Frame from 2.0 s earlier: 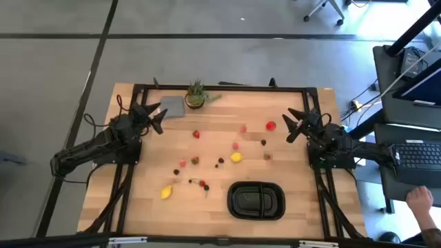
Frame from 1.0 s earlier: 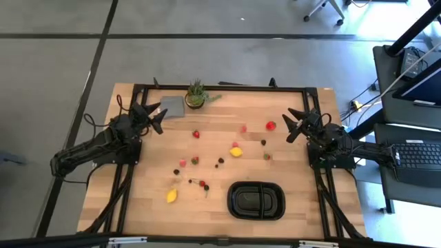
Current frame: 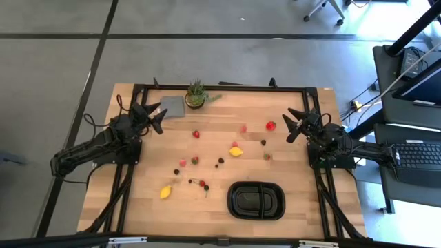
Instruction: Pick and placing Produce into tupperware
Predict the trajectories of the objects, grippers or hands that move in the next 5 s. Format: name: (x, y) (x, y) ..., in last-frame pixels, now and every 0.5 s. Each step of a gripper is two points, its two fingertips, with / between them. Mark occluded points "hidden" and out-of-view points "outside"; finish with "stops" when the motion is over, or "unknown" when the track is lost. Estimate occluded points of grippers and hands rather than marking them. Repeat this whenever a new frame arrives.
robot's right gripper: (283, 115)/(289, 109) (284, 114)/(289, 109) (284, 114)/(289, 109) (283, 115)/(287, 110) (283, 117)/(286, 110) (271, 115)/(274, 105) (255, 121)/(257, 110) (247, 125)/(249, 116) (245, 126)/(248, 117) (243, 129)/(247, 115) (237, 150)/(239, 135)

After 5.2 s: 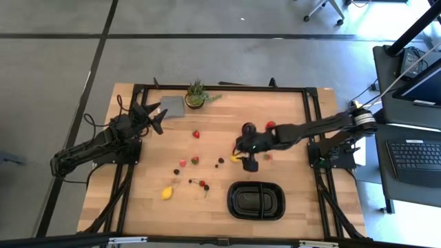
yellow lemon: (236, 158) hidden hidden hidden hidden hidden (267, 191) hidden hidden (272, 195) (272, 195)
robot's right gripper: (237, 159)/(237, 145) (236, 167)/(236, 153) (236, 166)/(236, 155) (235, 165)/(235, 156) (246, 164)/(250, 156) (262, 191)/(270, 185) (266, 199)/(274, 193) (268, 200)/(275, 194) (267, 201)/(276, 195) (261, 183)/(269, 174) (257, 166)/(266, 158)

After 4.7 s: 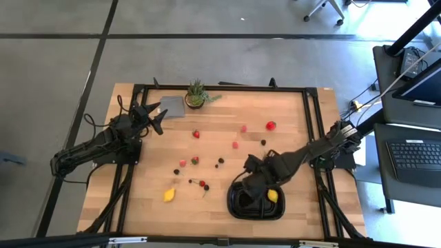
robot's right gripper: (255, 179)/(262, 169) (262, 159)/(270, 151) (263, 164)/(270, 156) (262, 165)/(268, 157) (264, 164)/(267, 160) (253, 163)/(256, 160) (242, 177)/(244, 173) (247, 195)/(248, 191) (250, 199)/(252, 194) (245, 198)/(250, 186) (243, 156)/(248, 143)

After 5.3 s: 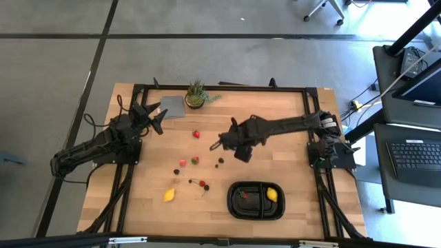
robot's right gripper: (246, 144)/(251, 132) (255, 139)/(262, 130) (266, 140)/(275, 133) (259, 142)/(269, 137) (259, 147)/(269, 143) (261, 145)/(266, 142) (261, 145)/(265, 144) (254, 162)/(257, 159) (270, 192)/(274, 190) (273, 200)/(277, 197) (271, 202)/(277, 198)

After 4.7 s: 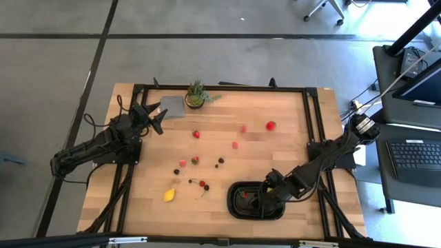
robot's right gripper: (272, 201)/(277, 198) (266, 196)/(274, 192) (266, 147)/(276, 143) (267, 126)/(276, 122) (266, 128)/(275, 123) (267, 129)/(275, 122) (271, 131)/(273, 122) (269, 129)/(270, 119) (268, 130)/(269, 118) (271, 133)/(272, 118) (275, 134)/(273, 120)

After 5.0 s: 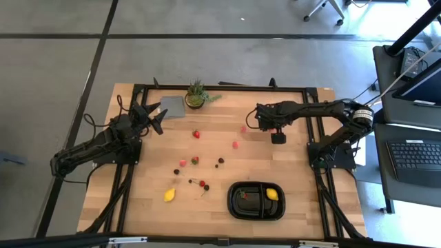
robot's right gripper: (275, 134)/(273, 120) (272, 134)/(272, 120) (272, 131)/(271, 122) (270, 131)/(271, 124) (245, 158)/(248, 152) (248, 190)/(251, 183) (249, 200)/(252, 193) (251, 208)/(255, 198) (251, 203)/(258, 190) (229, 151)/(238, 139) (230, 146)/(239, 136)

